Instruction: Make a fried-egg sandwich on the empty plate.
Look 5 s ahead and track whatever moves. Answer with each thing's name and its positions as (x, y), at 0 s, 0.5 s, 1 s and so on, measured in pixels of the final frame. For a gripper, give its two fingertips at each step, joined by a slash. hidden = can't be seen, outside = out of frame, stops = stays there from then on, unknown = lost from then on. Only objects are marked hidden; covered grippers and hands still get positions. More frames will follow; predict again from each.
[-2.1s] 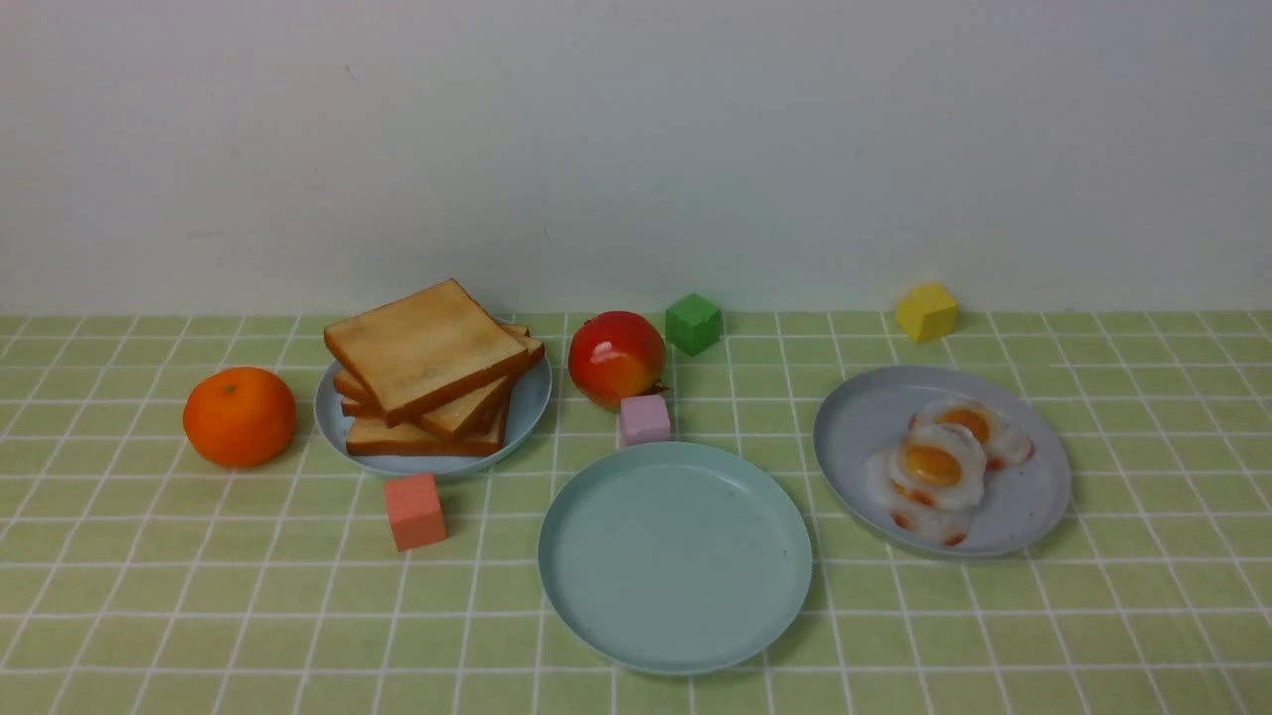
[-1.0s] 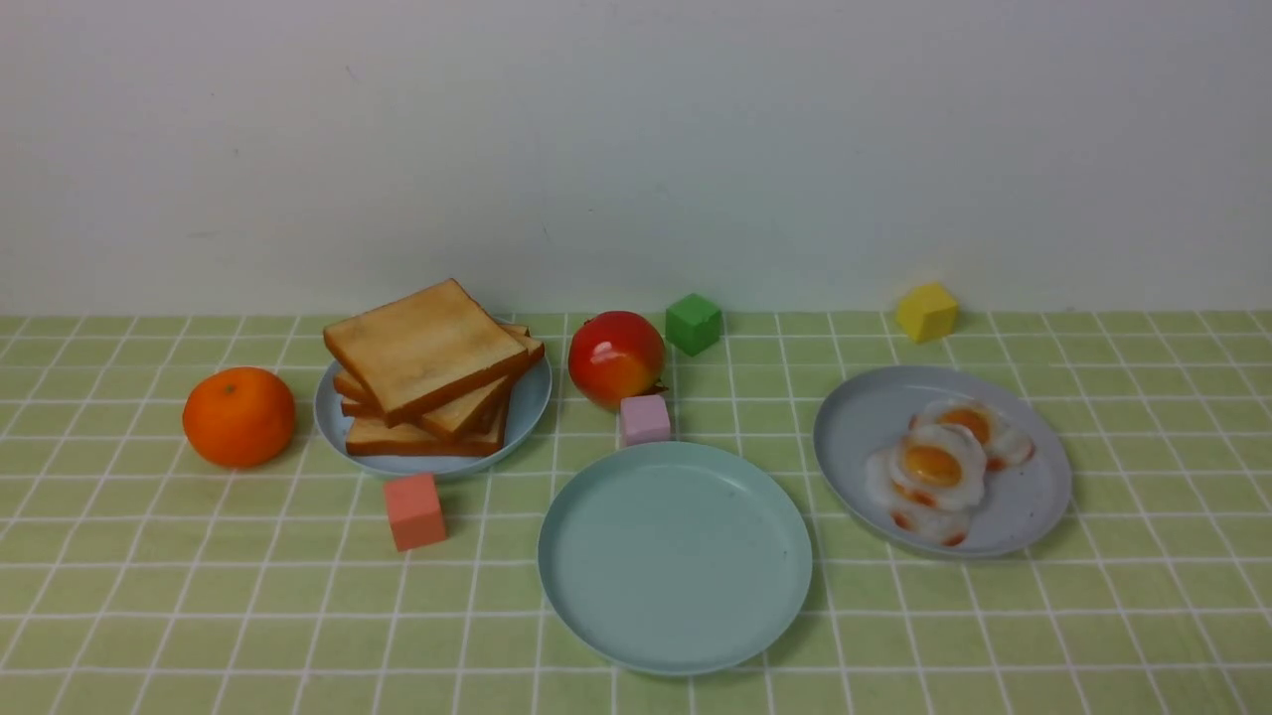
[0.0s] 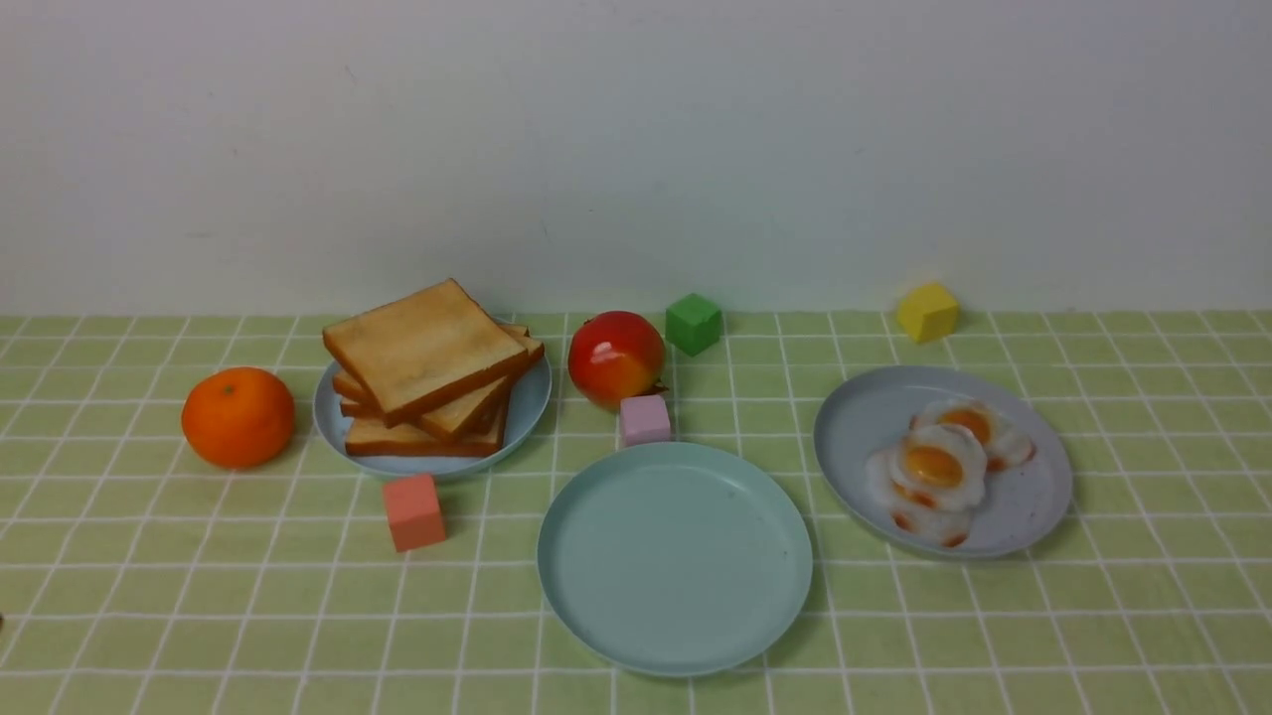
toast slice: (427, 350) (427, 350) (427, 350) (427, 350) (427, 350) (425, 344) (424, 339) (432, 260) (652, 422) (688, 533) (679, 546)
robot's left gripper: outside outside (98, 385)/(146, 365) (211, 323)/(245, 304) (270, 323)/(330, 272) (316, 346)/(359, 298) (347, 326)/(363, 311) (315, 119)/(322, 112) (623, 335)/(631, 334) (642, 442)/(652, 440) (558, 400)/(619, 399)
robot's right gripper: outside outside outside (1075, 423)/(1115, 433) (1070, 450)/(1110, 460) (1065, 472)/(1105, 482) (1066, 484)/(1106, 495) (1061, 484)/(1100, 495) (1052, 482)/(1090, 494) (1056, 496)/(1095, 507) (1046, 410)/(1084, 424)

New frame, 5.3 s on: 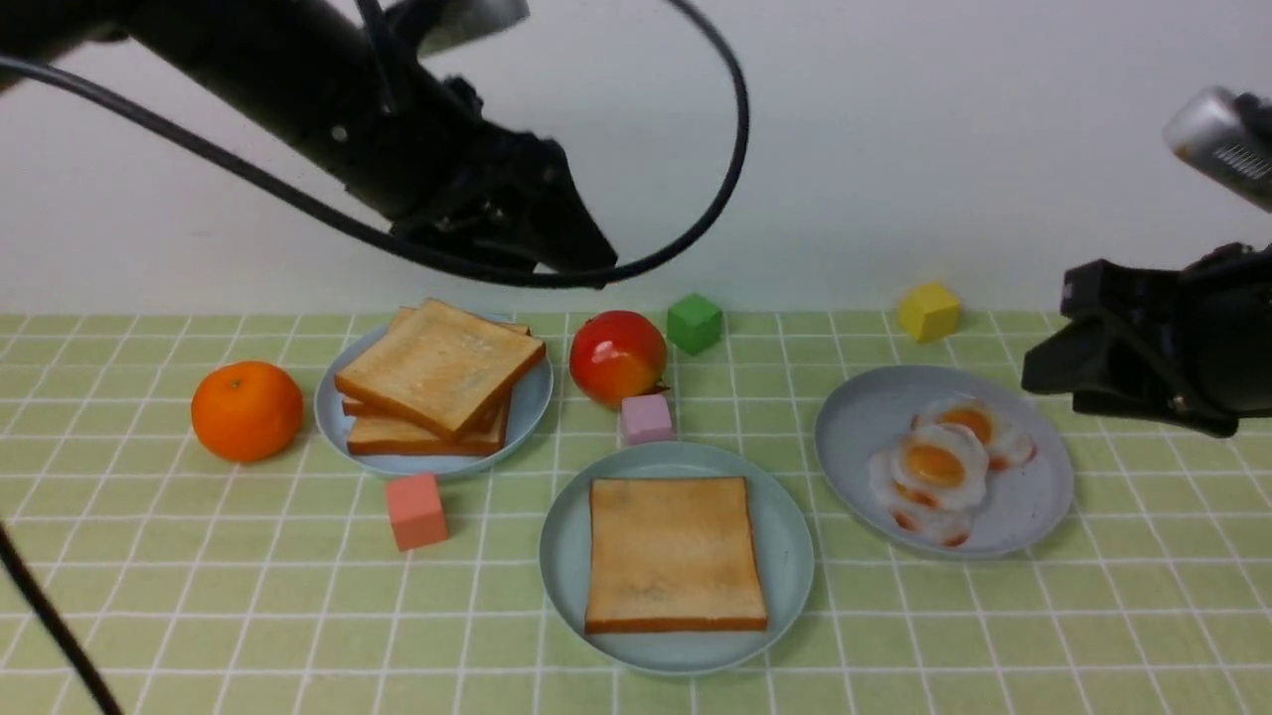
fried egg: (936, 465) (936, 465) (936, 465) (934, 464) (932, 463) (932, 463) (926, 463) (847, 480) (750, 502) (654, 524) (692, 533)
robot's left gripper: (544, 268)/(613, 271) (742, 460)/(749, 465) (757, 496)/(757, 496) (759, 525)/(759, 525) (747, 558)/(747, 558) (743, 564)/(743, 564) (744, 548)/(744, 548) (730, 548)/(731, 549) (508, 499)/(511, 501) (362, 642)/(367, 643) (387, 571)/(394, 573)
robot's right gripper: (1029, 375)/(1076, 394) (1014, 452)/(1052, 482) (971, 439)/(1007, 471) (969, 472)/(994, 494) (975, 473)/(975, 473) (964, 455)/(988, 473) (952, 455)/(972, 476) (951, 461)/(961, 471) (949, 362)/(957, 371) (687, 495)/(698, 498) (727, 439)/(780, 441)

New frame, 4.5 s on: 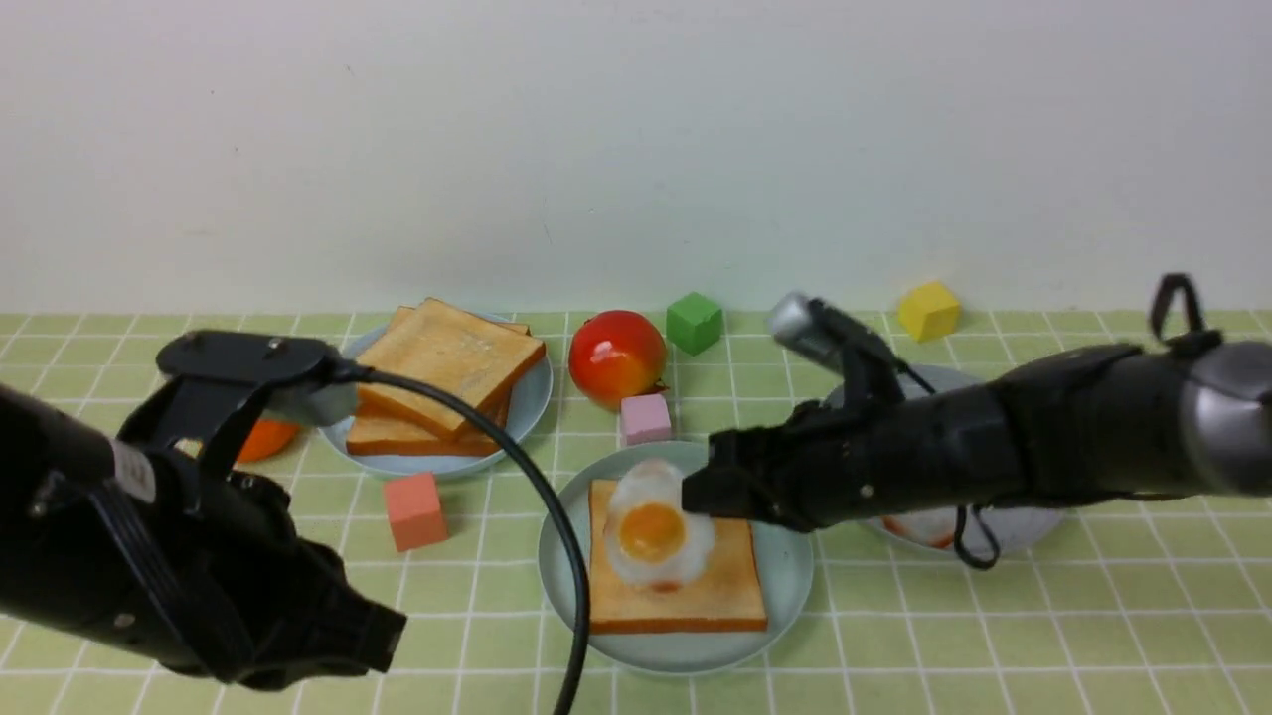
toast slice: (674, 554) (694, 546) stops
toast slice: (439, 369) (439, 369) (439, 369) (439, 369) (439, 369) (485, 363) (560, 367) (627, 432) (694, 497) (708, 510) (708, 510)
fried egg: (654, 524) (692, 533) (708, 536) stops
teal plate: (674, 556) (692, 548) stops
robot's left gripper: (362, 642)/(367, 643) (387, 571)/(394, 573) (371, 474)/(371, 474) (343, 327)/(377, 315) (343, 377)/(394, 365) (342, 324)/(365, 320) (511, 420)/(527, 407) (604, 525)/(622, 514) (608, 501)/(671, 465) (636, 529)/(684, 534) outside
robot's right gripper: (687, 495)/(698, 498) (727, 439)/(780, 441) (848, 287)/(913, 260) (725, 472)/(791, 420) (716, 489)/(782, 437) (720, 500)/(786, 450) (763, 509)/(840, 471) (880, 484)/(971, 454) (883, 475)/(968, 446) (1113, 500)/(1114, 500) outside

